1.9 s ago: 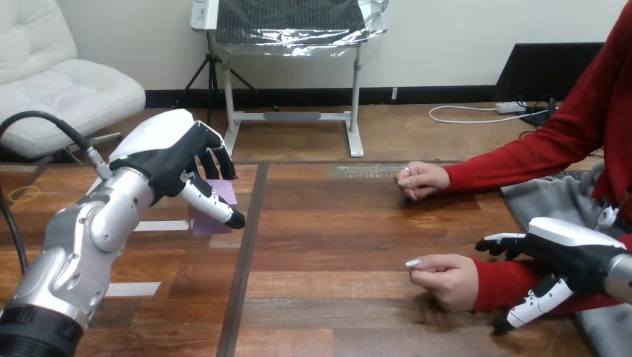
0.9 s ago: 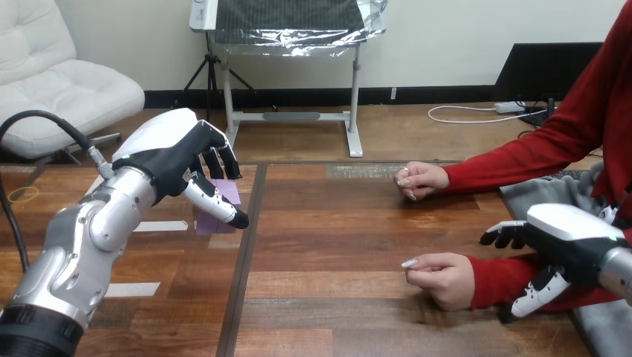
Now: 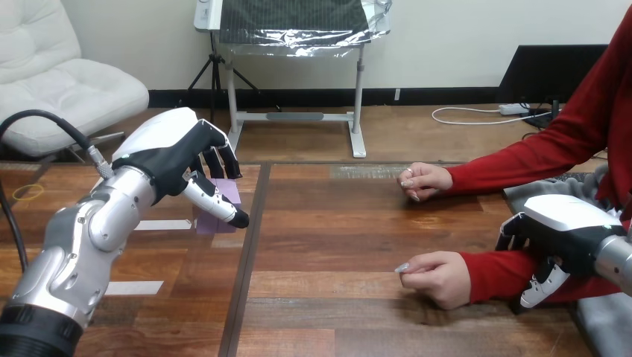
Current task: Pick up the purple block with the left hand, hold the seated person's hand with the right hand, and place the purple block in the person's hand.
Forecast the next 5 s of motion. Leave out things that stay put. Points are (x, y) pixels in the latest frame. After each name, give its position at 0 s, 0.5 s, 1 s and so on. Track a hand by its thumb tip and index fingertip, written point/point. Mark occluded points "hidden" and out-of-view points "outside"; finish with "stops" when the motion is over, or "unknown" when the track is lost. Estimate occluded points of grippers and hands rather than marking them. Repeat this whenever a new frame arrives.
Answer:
purple block: (215, 206) (214, 203) (213, 202) (211, 202) (212, 201) (218, 195) (233, 196) (251, 213) (268, 229) (286, 232) (303, 226)
left robot hand: (247, 222)/(238, 178) (245, 220)/(236, 175) (244, 219)/(234, 174) (243, 218)/(233, 173) (243, 216)/(233, 171) (249, 210)/(237, 165) (263, 210)/(250, 166) (280, 224)/(264, 183) (297, 239)/(279, 201) (313, 239)/(296, 203) (331, 232)/(314, 195)
right robot hand: (515, 310)/(499, 250) (512, 308)/(505, 247) (514, 309)/(506, 247) (513, 308)/(506, 246) (507, 307)/(504, 244) (500, 303)/(499, 240) (489, 291)/(491, 229) (471, 275)/(476, 213) (453, 260)/(461, 197) (439, 252)/(451, 192) (432, 252)/(444, 192)
person's left hand: (397, 269)/(404, 283) (392, 270)/(400, 284) (392, 270)/(400, 284) (393, 269)/(401, 282) (391, 267)/(399, 280) (386, 264)/(393, 277) (376, 249)/(377, 269) (360, 217)/(349, 253) (345, 185)/(322, 237) (332, 181)/(315, 236) (325, 185)/(319, 248)

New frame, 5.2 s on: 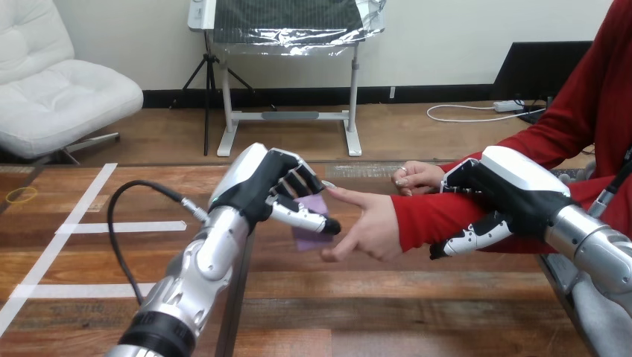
purple block: (310, 222) (323, 210) (327, 204) (330, 205) (332, 211) (335, 217) (335, 218) (334, 216) (333, 224) (335, 233) (339, 236)
left robot hand: (339, 229)/(321, 190) (352, 217)/(335, 178) (354, 209)/(337, 172) (358, 209)/(342, 171) (361, 216)/(346, 178) (363, 224)/(350, 185) (372, 219)/(359, 178) (384, 193)/(365, 153) (380, 172)/(357, 145) (362, 175)/(341, 159) (347, 185)/(331, 174)
right robot hand: (431, 253)/(442, 193) (426, 251)/(437, 191) (422, 248)/(436, 189) (424, 249)/(436, 189) (424, 253)/(438, 195) (425, 258)/(439, 200) (418, 259)/(429, 202) (409, 252)/(410, 199) (407, 247)/(402, 200) (411, 247)/(402, 201) (413, 250)/(404, 194)
person's left hand: (324, 186)/(322, 255) (324, 180)/(328, 241) (325, 181)/(329, 235) (327, 182)/(332, 236) (329, 189)/(335, 242) (331, 196)/(338, 249) (335, 196)/(340, 249) (339, 192)/(339, 247) (334, 200)/(339, 255) (333, 209)/(342, 264) (336, 211)/(345, 267)

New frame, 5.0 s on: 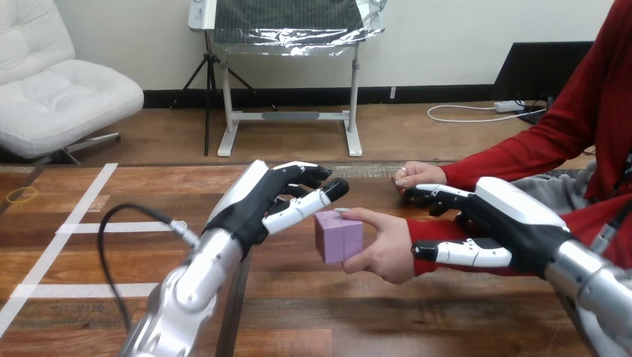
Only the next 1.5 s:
purple block: (339, 236) (367, 247) (384, 246) (401, 246)
left robot hand: (347, 185)/(331, 174) (333, 193)/(322, 168) (302, 206)/(306, 165) (271, 219)/(290, 161)
right robot hand: (413, 250)/(404, 194) (421, 242)/(407, 182) (425, 254)/(398, 179) (429, 267)/(390, 175)
person's left hand: (336, 211)/(345, 267) (366, 224)/(368, 279) (388, 226)/(381, 278) (410, 227)/(394, 276)

